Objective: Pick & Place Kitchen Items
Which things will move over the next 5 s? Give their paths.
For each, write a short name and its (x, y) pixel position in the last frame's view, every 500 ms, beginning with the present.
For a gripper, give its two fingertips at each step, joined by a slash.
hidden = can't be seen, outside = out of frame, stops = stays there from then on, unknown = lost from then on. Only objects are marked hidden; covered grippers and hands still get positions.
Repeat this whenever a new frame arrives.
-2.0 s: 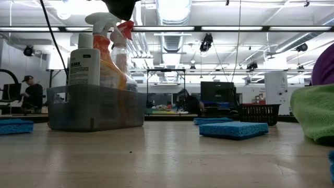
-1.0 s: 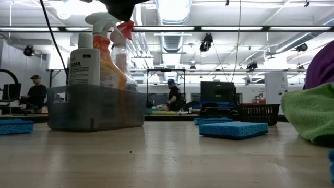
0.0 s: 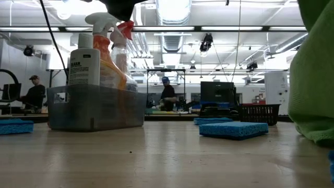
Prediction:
green cloth: (319, 84) (318, 86) (317, 94) (315, 103) (315, 109) (315, 110) (315, 111) (315, 112) (315, 112) (315, 112) (317, 109)

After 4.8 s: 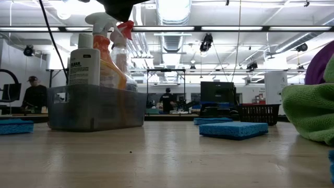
robot's right gripper: outside outside outside outside outside/(299, 46) outside/(331, 79) outside outside/(310, 62) (333, 80)/(291, 75) outside/(312, 90) (330, 92)/(328, 92)

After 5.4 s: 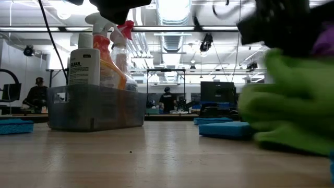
green cloth: (297, 105) (282, 122) (279, 124) (279, 127) (279, 129) (279, 136) stops
purple bucket: (330, 70) (305, 75) (290, 74) (284, 76) (282, 77) (311, 70) (300, 79) (288, 87) (272, 90) stops
pink cloth: hidden hidden (297, 47) (308, 50) (314, 51) hidden hidden hidden hidden hidden hidden
blue sponge: (233, 130) (222, 130) (216, 130) (213, 130) stops
robot's right gripper: (294, 76)/(294, 76) (264, 72)/(264, 72) (257, 54)/(257, 54) (278, 62)/(264, 63) (280, 69)/(271, 69) (294, 69)/(293, 69) (292, 63)/(291, 63) (282, 66)/(275, 65) (261, 52)/(252, 51) outside/(246, 13) (306, 99)/(259, 98)

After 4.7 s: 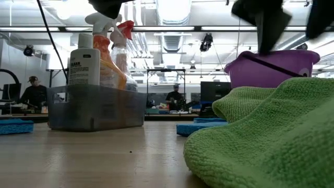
green cloth: (279, 136) (280, 137) (282, 141) (270, 96) (257, 50) (245, 5) (247, 78) (248, 136) (248, 136) (249, 132) (254, 114)
pink cloth: hidden hidden hidden hidden hidden (285, 42) (282, 81) (279, 112) (279, 112) (279, 112) hidden
robot's right gripper: (301, 44)/(262, 56) (315, 134)/(264, 123) (292, 117)/(290, 117) (272, 8)/(272, 8) outside outside outside outside (275, 25)/(247, 37) (285, 113)/(249, 102) (257, 101)/(254, 100)

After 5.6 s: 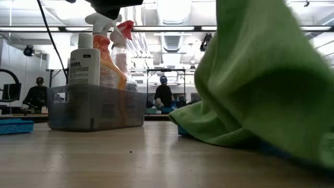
green cloth: (261, 91) (255, 47) (250, 29) (256, 38) (261, 63) (258, 74) (258, 75) (256, 77) (253, 79) (250, 81) (249, 81)
pink cloth: hidden (300, 103) (288, 118) (279, 128) stops
robot's right gripper: (242, 3)/(242, 3) outside outside outside (275, 29)/(275, 29) (272, 72)/(271, 72) (272, 106)/(272, 106) (264, 89)/(263, 89) (271, 73)/(258, 77) (241, 39)/(233, 45) (222, 59)/(217, 62)

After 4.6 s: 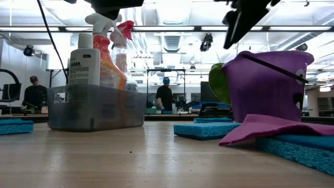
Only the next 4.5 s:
green cloth: (249, 81) (249, 81) (249, 81) (249, 80) (249, 80) (249, 80) (248, 80) (247, 80) (248, 71) (257, 51)
purple bucket: (268, 91) (267, 91) (266, 90) (266, 90) (266, 90) (266, 90) (266, 90) (264, 90) (261, 91) (261, 91)
robot's right gripper: (233, 43)/(226, 48) (221, 59)/(216, 63) (218, 66)/(214, 69) (215, 63)/(215, 63) (226, 50)/(226, 50) (231, 59)/(227, 62) (233, 69)/(228, 72) (232, 70)/(231, 70) (236, 54)/(236, 54) (255, 14)/(255, 14)

